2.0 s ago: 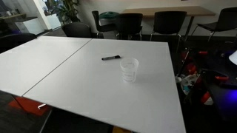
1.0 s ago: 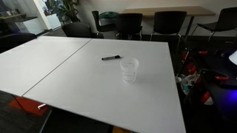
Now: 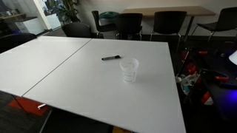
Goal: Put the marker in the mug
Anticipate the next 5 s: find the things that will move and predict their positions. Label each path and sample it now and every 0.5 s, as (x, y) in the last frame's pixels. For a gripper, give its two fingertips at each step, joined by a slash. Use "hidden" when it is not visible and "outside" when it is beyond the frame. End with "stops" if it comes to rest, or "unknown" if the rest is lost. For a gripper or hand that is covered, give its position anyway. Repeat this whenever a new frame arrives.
gripper: outside (136, 0)/(137, 6) (136, 1)/(137, 7) (125, 9)/(126, 16) (115, 19)/(117, 26) (113, 30)/(114, 37) (112, 41)/(114, 47) (109, 46)/(110, 53) (108, 48)/(109, 55) (108, 50)/(110, 56) (109, 52)/(111, 58)

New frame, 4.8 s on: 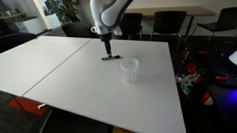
black and grey marker: (111, 58) (111, 57) (111, 57) (109, 54) (107, 43) (107, 37) (108, 32) (109, 31) (111, 29) (115, 30) (120, 31)
gripper: (109, 51)/(110, 57) (110, 54)/(111, 59) (110, 57)/(110, 58) (109, 55)/(109, 56) (105, 42)/(105, 44) (107, 34)/(107, 35) (107, 32)/(108, 33) (106, 33)/(109, 34) (111, 33)/(114, 33) (111, 35)/(115, 34) (116, 36)/(119, 36)

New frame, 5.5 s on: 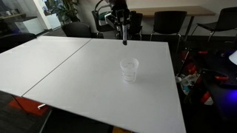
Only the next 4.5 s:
black and grey marker: (125, 33) (125, 43) (126, 51) (127, 55) (127, 57) (126, 61) (126, 69) stops
gripper: (123, 35)/(127, 34) (122, 45)/(126, 44) (125, 52)/(128, 51) (126, 57)/(130, 55) (125, 59)/(129, 58) (125, 60)/(129, 59) (119, 60)/(132, 57) (114, 52)/(133, 47) (108, 33)/(131, 30) (110, 14)/(131, 8)

